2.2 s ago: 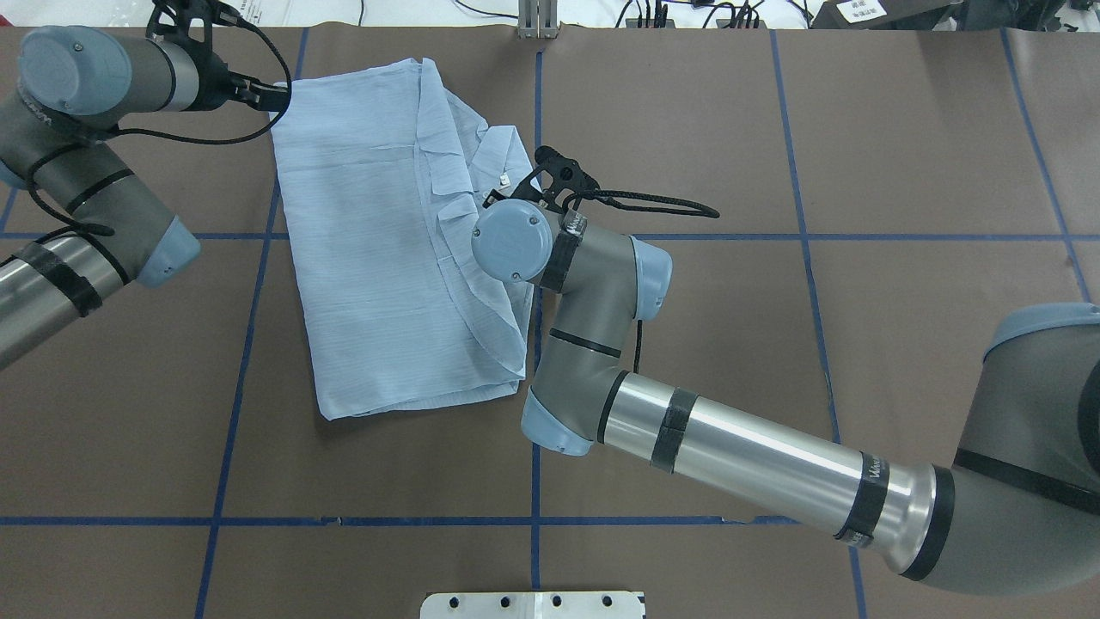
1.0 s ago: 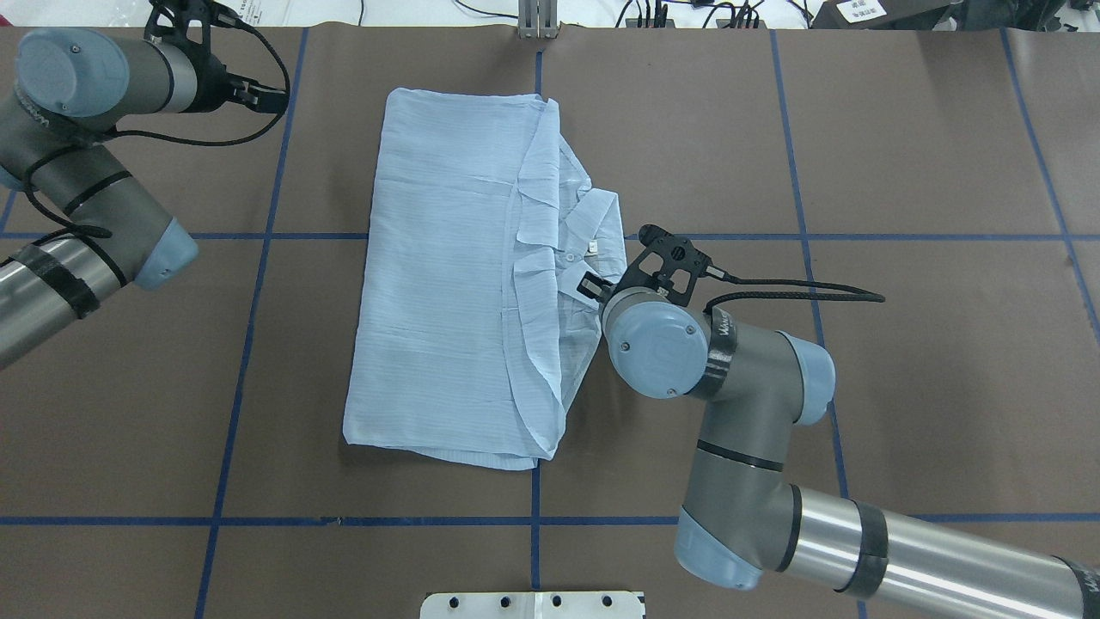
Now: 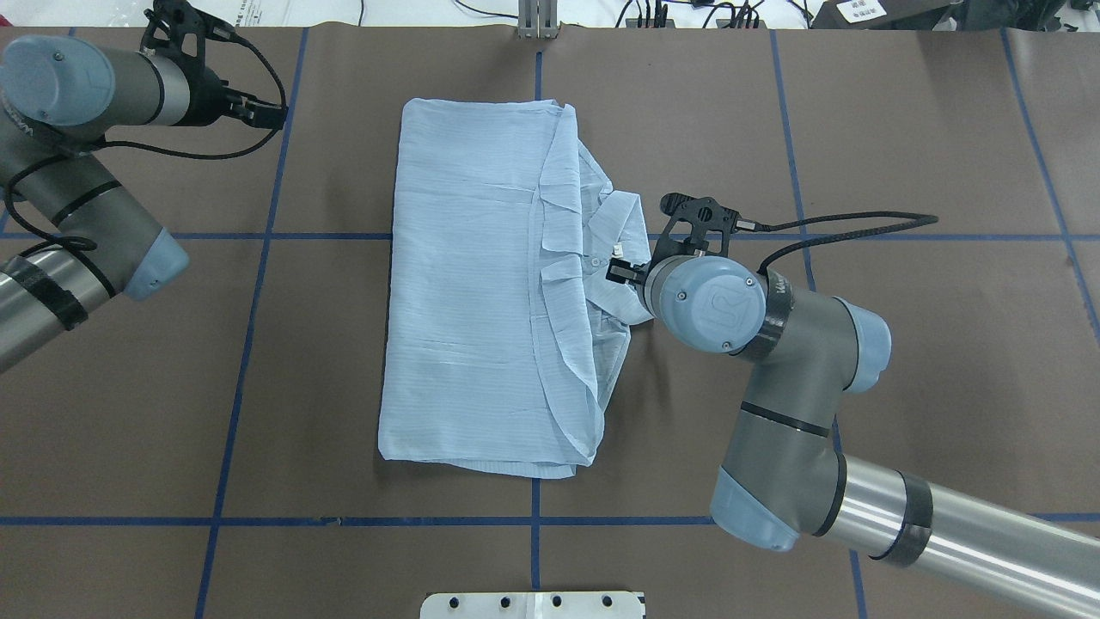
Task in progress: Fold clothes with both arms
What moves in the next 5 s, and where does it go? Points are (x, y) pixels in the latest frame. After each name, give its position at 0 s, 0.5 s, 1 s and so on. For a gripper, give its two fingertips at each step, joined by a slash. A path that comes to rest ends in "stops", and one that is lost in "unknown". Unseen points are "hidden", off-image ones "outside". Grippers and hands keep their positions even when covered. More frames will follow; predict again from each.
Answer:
robot's right gripper: (634, 275)/(661, 283) (565, 301)/(632, 303) (546, 397)/(605, 382) (553, 426)/(601, 401) (557, 423)/(599, 398) (609, 396)/(626, 386) (693, 395)/(719, 382) (619, 361)/(684, 342) (548, 360)/(605, 343) (549, 371)/(582, 361) (570, 359)/(570, 359)

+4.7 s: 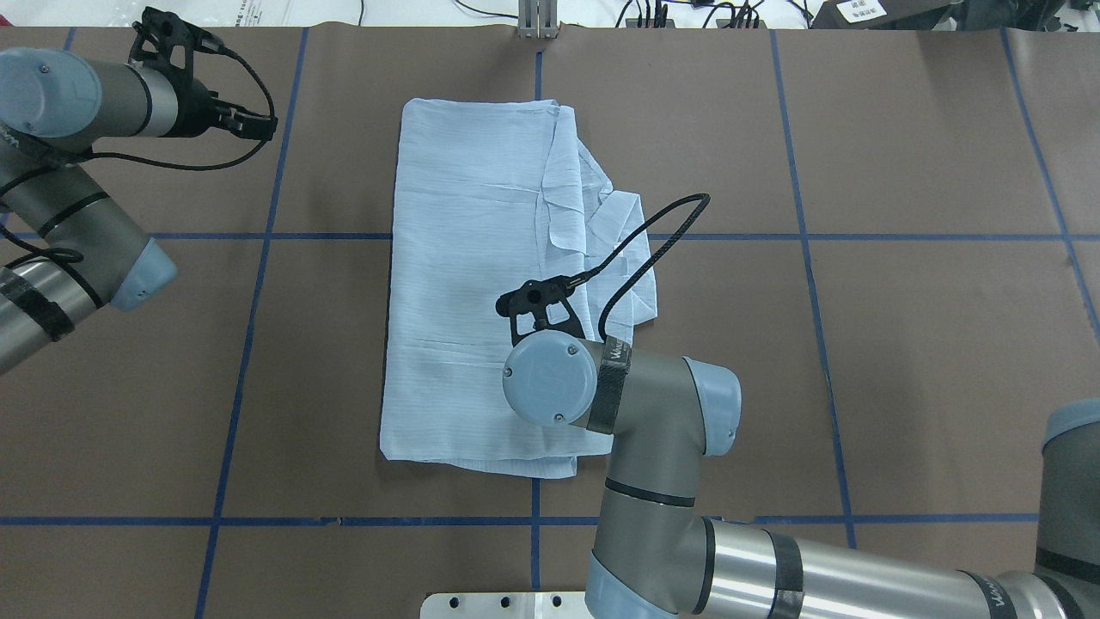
robot's left gripper: (221, 100)/(276, 124) (223, 102)/(277, 126) (224, 103)/(279, 127) (230, 104)/(283, 128) (264, 163)/(314, 177) (311, 292)/(364, 299) (342, 367)/(402, 376) (370, 409)/(430, 419) (386, 426)/(426, 434) (404, 428)/(404, 428) (405, 427)/(406, 427)
robot's right gripper: (554, 371)/(577, 363) (582, 346)/(582, 346) (662, 351)/(663, 351) (629, 342)/(684, 336) (619, 322)/(689, 327) (661, 328)/(730, 343) (670, 327)/(737, 343) (666, 326)/(734, 342) (665, 327)/(733, 343) (663, 329)/(731, 346) (617, 376)/(677, 407)

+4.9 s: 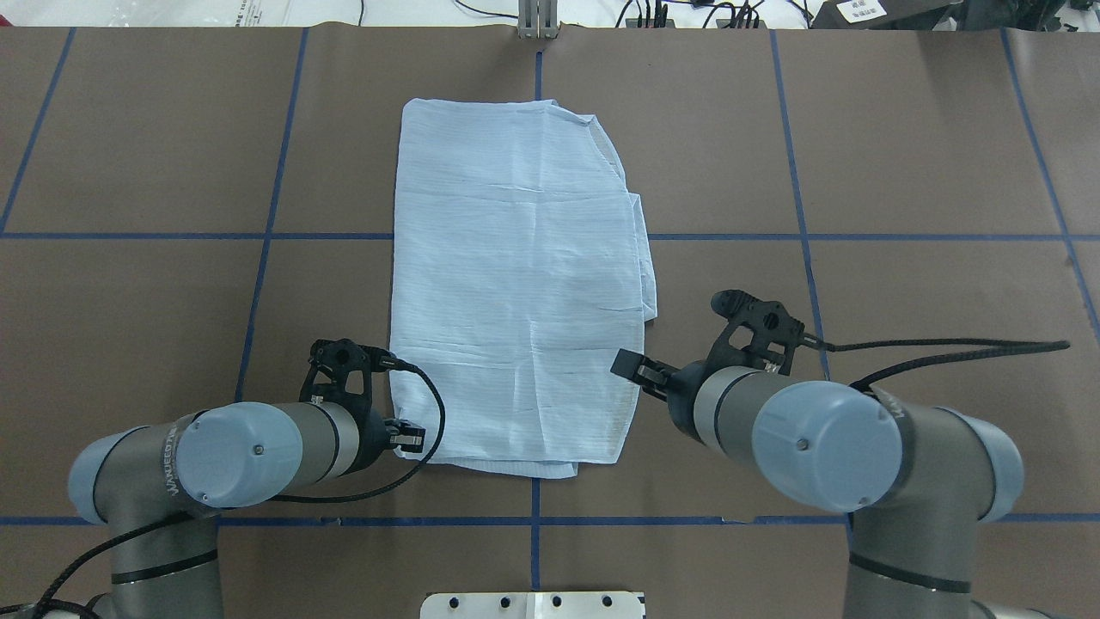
light blue shirt: (514, 287) (514, 287) (514, 287) (514, 287) (514, 287) (514, 287) (514, 287) (514, 287) (517, 297) (521, 328) (518, 331)
robot's left gripper: (405, 427)/(405, 427) (408, 426)/(408, 426) (410, 425)/(410, 425) (409, 424)/(410, 424) (408, 423)/(408, 423) (408, 423)/(408, 423) (408, 423)/(409, 423) (409, 423)/(409, 423) (418, 423)/(418, 423) (423, 442)/(423, 442) (411, 466)/(411, 466)
robot's right gripper: (625, 368)/(686, 398) (573, 422)/(614, 459) (559, 427)/(598, 466) (541, 429)/(578, 467) (547, 433)/(585, 472) (548, 443)/(588, 481) (549, 447)/(581, 478) (561, 455)/(570, 465) (572, 436)/(572, 437) (613, 448)/(613, 448) (611, 462)/(611, 462)

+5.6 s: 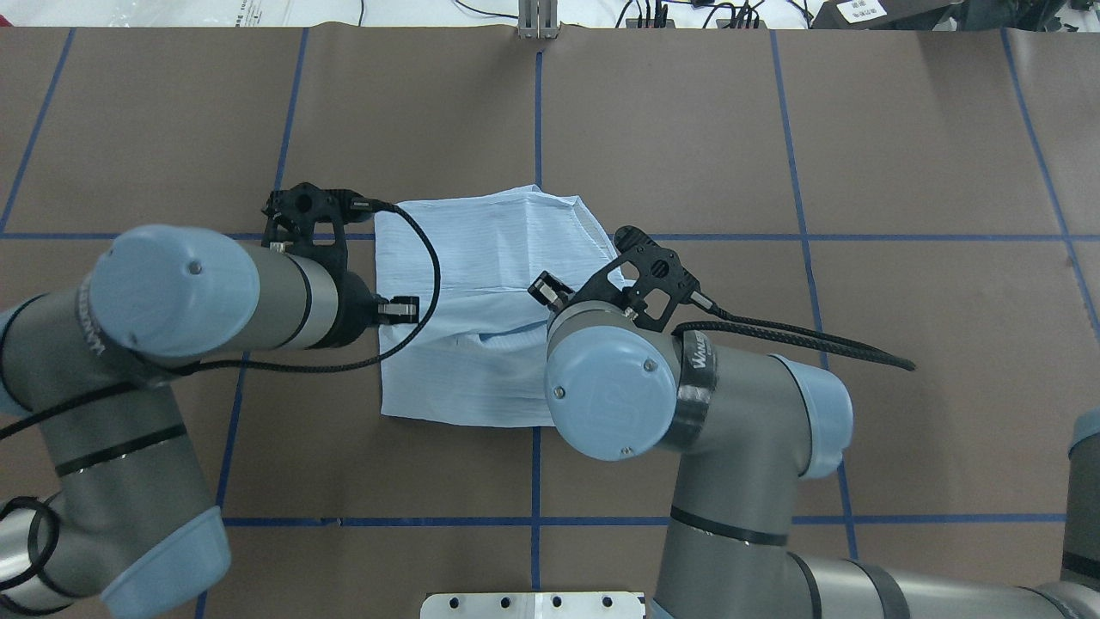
light blue shirt: (511, 315) (507, 301) (503, 287) (497, 274) (491, 264) (484, 254) stops
robot's left gripper: (396, 313)/(396, 313) (391, 236)/(391, 236) (393, 215)/(394, 215) (388, 200)/(389, 200) (382, 165)/(382, 165) (372, 146)/(402, 150) (364, 167)/(421, 176) (376, 202)/(430, 215) (368, 184)/(423, 199) (353, 128)/(409, 140) (322, 86)/(379, 103)
robot's right gripper: (577, 309)/(577, 309) (544, 233)/(544, 233) (537, 202)/(537, 202) (524, 185)/(524, 186) (529, 176)/(530, 177) (525, 141)/(562, 162) (539, 128)/(596, 155) (545, 131)/(601, 158) (547, 133)/(603, 159) stops

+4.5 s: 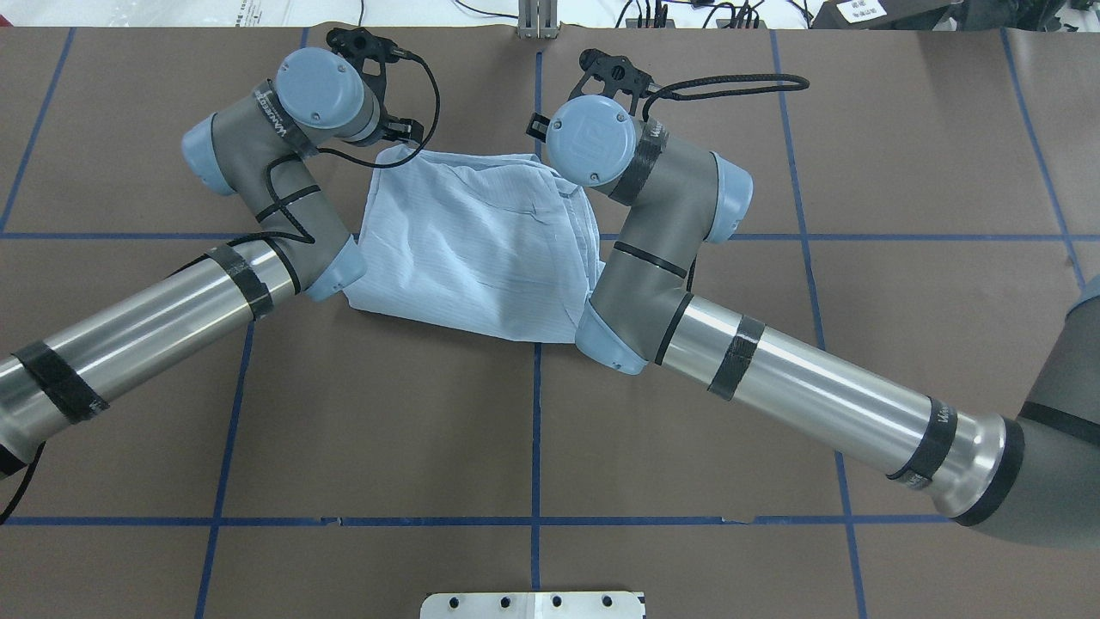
robot's left gripper: (350, 125)/(406, 137) (321, 85)/(378, 103) (301, 90)/(357, 112) (299, 91)/(355, 113) (299, 90)/(355, 113) (297, 92)/(353, 114) (261, 113)/(317, 137) (135, 124)/(186, 162) outside outside outside
robot's right gripper: (551, 136)/(606, 162) (546, 143)/(603, 169) (557, 245)/(616, 268) (555, 300)/(613, 322) (557, 310)/(615, 331) (560, 283)/(619, 303) (641, 179)/(707, 193) (838, 114)/(911, 108) (1082, 163)/outside outside outside

